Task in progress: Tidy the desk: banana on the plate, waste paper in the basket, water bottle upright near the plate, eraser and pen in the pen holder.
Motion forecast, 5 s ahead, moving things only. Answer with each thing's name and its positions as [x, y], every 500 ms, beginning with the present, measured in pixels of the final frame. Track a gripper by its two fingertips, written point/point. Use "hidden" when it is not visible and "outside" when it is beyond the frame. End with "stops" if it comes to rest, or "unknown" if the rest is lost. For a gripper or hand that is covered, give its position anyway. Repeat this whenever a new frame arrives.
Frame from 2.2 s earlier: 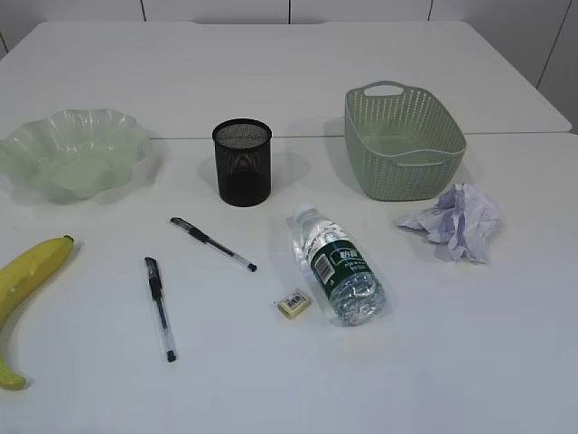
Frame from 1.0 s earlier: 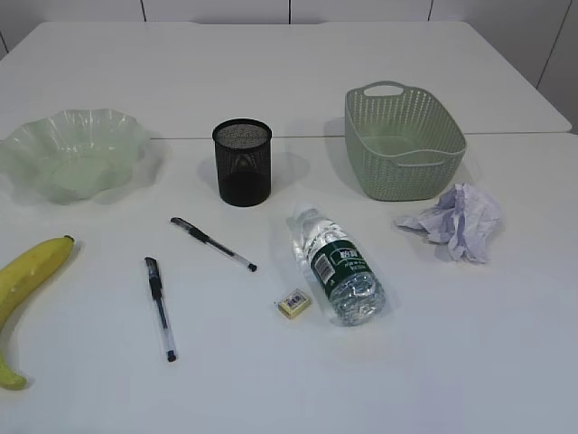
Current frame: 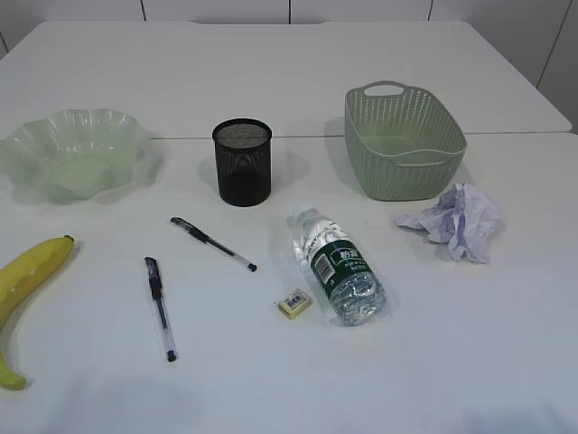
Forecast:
yellow banana: [18, 294] [18, 294] [18, 294] [18, 294] [18, 294] [18, 294] [18, 294] [18, 298] [17, 305] [16, 298] [8, 232]
robot's left gripper: outside outside outside outside outside/[22, 256] outside/[41, 275] [8, 285]/[49, 288] [20, 285]/[46, 288] [23, 286]/[44, 288] [19, 280]/[37, 281] outside/[14, 250]

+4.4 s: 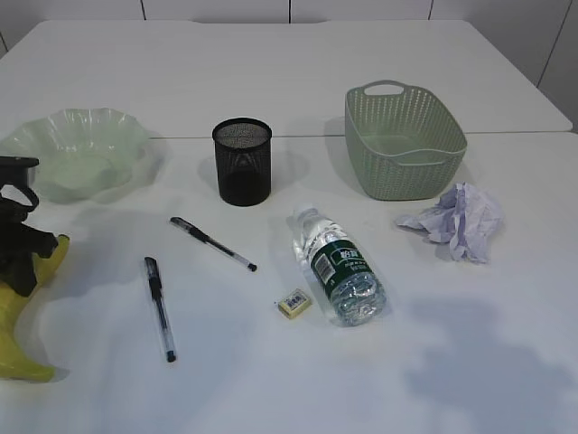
yellow banana: [17, 311] [10, 245] [12, 170] [29, 91] [43, 105] [55, 127] [66, 149] [71, 156] stops
robot's left gripper: [21, 288]/[39, 289] outside/[18, 258] outside/[12, 124] [42, 73]/[58, 75] [46, 96]/[61, 94] [58, 114]/[73, 112] [53, 117]/[74, 115] [48, 118]/[73, 115] [50, 91]/[59, 89] [66, 50]/[76, 49] [48, 103]/[60, 102]

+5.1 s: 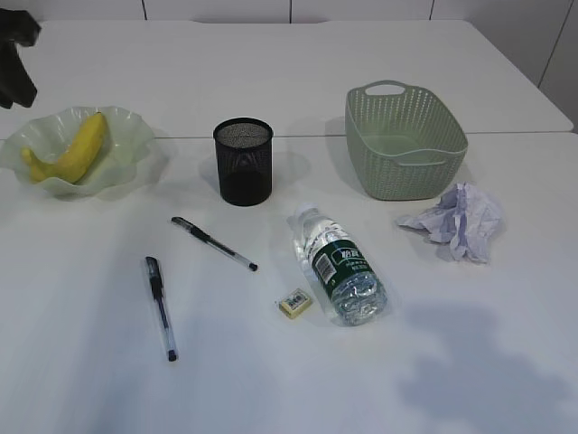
crumpled white paper: [456, 222] [456, 222] [456, 222] [456, 222] [456, 222] [457, 223] [459, 227] [450, 228] [448, 241] [456, 227] [442, 154]
robot's left gripper: [33, 105]/[46, 103] outside outside outside stops
robot's right gripper: outside outside [535, 206]/outside [452, 154]/[503, 151] [448, 190]/[496, 182] [440, 211]/[484, 201] [434, 225]/[475, 216] [449, 222]/[461, 219] [463, 243]/[463, 243] [479, 228]/[479, 228] [478, 150]/[478, 150]

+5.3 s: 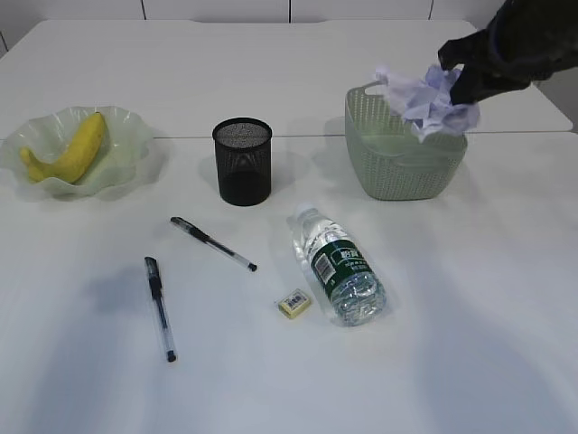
crumpled white paper: [429, 102] [407, 93] [394, 114] [393, 124] [396, 147] stops
robot's right gripper: [456, 99]/[456, 99] [426, 92]/[426, 92] [413, 114]/[413, 114] [407, 116]/[416, 116] [400, 113]/[421, 113] [416, 52]/[439, 54] [345, 57]/[369, 57] [313, 176]/[336, 172] [311, 201]/[344, 193] [303, 208]/[341, 201] [300, 233]/[337, 225]

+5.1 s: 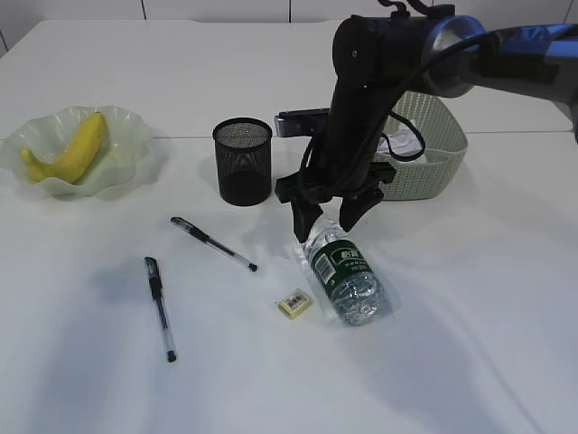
water bottle with green label: [339, 267] [335, 268] [334, 269] [334, 267] [333, 263] [333, 242] [347, 204] [349, 170] [328, 142] [305, 113] [292, 105]
robot's left gripper: outside outside outside outside outside outside outside outside outside outside outside/[0, 188]
robot's right gripper: [300, 235]/[337, 227] [300, 248]/[337, 240] [300, 250]/[336, 241] [306, 247]/[328, 242] [304, 243]/[327, 238] [305, 224]/[327, 218] [308, 168]/[332, 162] [358, 167]/[384, 158] [349, 133]/[375, 123] [272, 74]/[295, 62] [266, 63]/[289, 52]

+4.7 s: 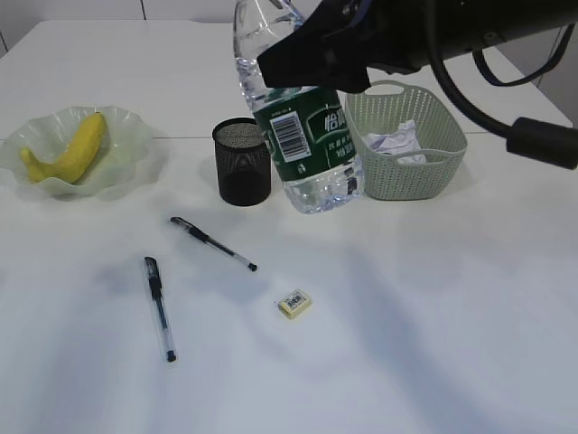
water bottle with green label: [296, 101] [289, 106] [248, 63] [232, 51] [253, 40] [268, 37] [265, 34] [264, 17] [264, 17] [267, 19] [265, 22]
robot's left gripper: outside/[0, 188] outside/[0, 188] outside/[0, 188] outside/[8, 183] [57, 119]/[87, 125] [133, 20]/[149, 38] outside outside/[176, 13] [228, 33]/[239, 69] [264, 18]/[277, 52] [299, 28]/[312, 61]
robot's right gripper: [268, 66]/[291, 54] [263, 73]/[285, 60] [221, 15]/[243, 0] outside outside outside outside outside stops

